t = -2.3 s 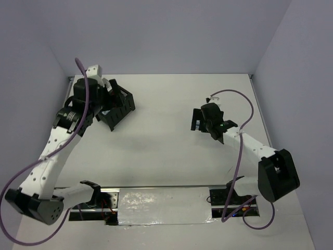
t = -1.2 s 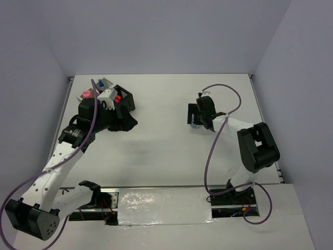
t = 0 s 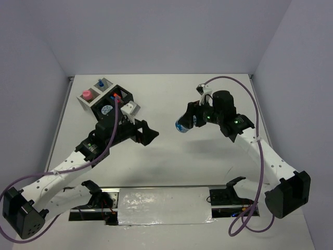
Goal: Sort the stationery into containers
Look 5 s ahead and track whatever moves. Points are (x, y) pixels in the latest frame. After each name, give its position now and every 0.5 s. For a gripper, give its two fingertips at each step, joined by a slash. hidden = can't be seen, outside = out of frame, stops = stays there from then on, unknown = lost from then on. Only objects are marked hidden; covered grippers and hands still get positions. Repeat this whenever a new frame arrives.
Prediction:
blue jar with patterned lid: (184, 124) (160, 122) (123, 109) (104, 107) (105, 108) (105, 107) stops
robot's left gripper: (146, 124)/(158, 133) (126, 117)/(144, 118) (57, 130)/(74, 115) (54, 132)/(73, 119) (57, 131)/(75, 118) (58, 129)/(77, 116) (60, 128)/(79, 117) (78, 120)/(97, 113) (97, 101)/(116, 102) (98, 105)/(116, 108) (98, 105)/(114, 108)
robot's right gripper: (178, 122)/(188, 118) (160, 119)/(171, 115) (113, 105)/(124, 101) (98, 102)/(110, 97) (100, 105)/(111, 99) (98, 104)/(113, 96) (100, 108)/(114, 100) (117, 95)/(133, 87) (164, 110)/(180, 105) (169, 123)/(185, 116) (170, 127)/(185, 120)

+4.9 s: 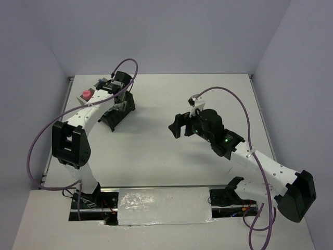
blue jar with patterned lid: (106, 105) (106, 105) (106, 105) (105, 104) (98, 98) (102, 102) (104, 105) stops
robot's left gripper: (98, 106)/(115, 109) (97, 105)/(113, 108) (98, 106)/(111, 108) (98, 102)/(112, 104) (90, 94)/(104, 91) (97, 105)/(109, 99) (97, 106)/(108, 100) (95, 108)/(110, 101) (81, 102)/(99, 94) (67, 127)/(88, 121) (67, 143)/(88, 138)
robot's right gripper: (169, 126)/(185, 120) (170, 127)/(185, 120) (169, 127)/(184, 120) (169, 127)/(184, 120) (169, 127)/(184, 120) (169, 128)/(184, 122) (169, 129)/(183, 122) (168, 130)/(183, 123) (177, 128)/(193, 122) (228, 116)/(249, 113) (249, 137)/(269, 135)

